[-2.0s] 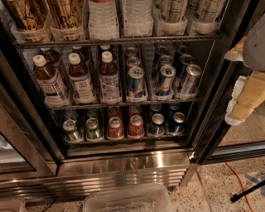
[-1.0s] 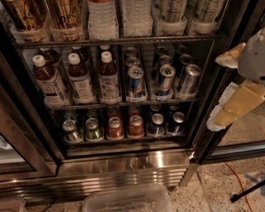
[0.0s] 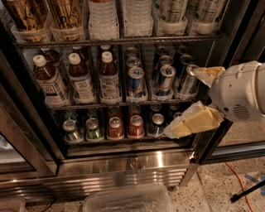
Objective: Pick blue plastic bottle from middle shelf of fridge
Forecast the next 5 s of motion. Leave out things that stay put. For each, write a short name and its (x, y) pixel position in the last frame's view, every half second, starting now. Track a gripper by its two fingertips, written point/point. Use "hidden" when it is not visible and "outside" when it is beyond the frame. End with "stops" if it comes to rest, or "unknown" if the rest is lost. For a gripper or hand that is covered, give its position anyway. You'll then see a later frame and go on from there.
robot gripper: (166, 132)/(193, 71) (165, 132)/(194, 72) (157, 132)/(192, 75) (138, 131)/(181, 78) (123, 130)/(169, 82) (118, 129)/(164, 80) (111, 131)/(158, 85) (107, 135)/(154, 95) (100, 140)/(145, 100) (92, 143)/(134, 101) (88, 140)/(131, 99)

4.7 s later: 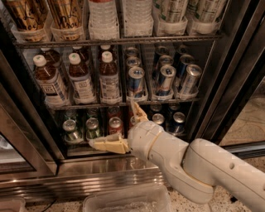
robot gripper: (90, 143)/(132, 100) (89, 138)/(133, 98) (92, 132)/(137, 97) (92, 130)/(137, 95) (93, 127)/(138, 93) (93, 125)/(138, 92) (91, 124)/(137, 93) (94, 119)/(132, 93) (100, 112)/(125, 96) (104, 108)/(120, 98) (102, 109)/(122, 97)

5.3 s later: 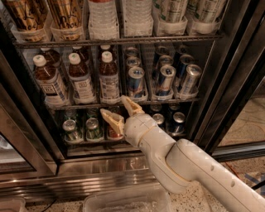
robot gripper: (101, 110)/(123, 97) (98, 113)/(127, 95) (98, 111)/(128, 92) (99, 105)/(126, 87) (98, 100)/(123, 82) (96, 96)/(121, 79) (94, 94)/(119, 77) (96, 92)/(119, 77) (98, 89)/(119, 77) (98, 88)/(119, 76) (97, 86)/(118, 74)

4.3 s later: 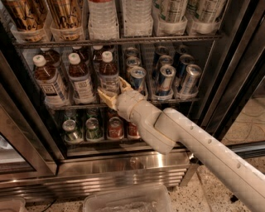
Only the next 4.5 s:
plastic tea bottle with blue label: (110, 77) (108, 75) (105, 73) (104, 73) (105, 77) (108, 76) (105, 75) (102, 78) (107, 89) (111, 97)
robot gripper: (98, 88)/(119, 77) (98, 87)/(118, 75) (96, 85)/(116, 72) (94, 84)/(115, 71) (94, 87)/(115, 73) (96, 87)/(119, 73) (93, 89)/(116, 73) (92, 96)/(114, 77) (99, 109)/(118, 88) (104, 117)/(122, 96)

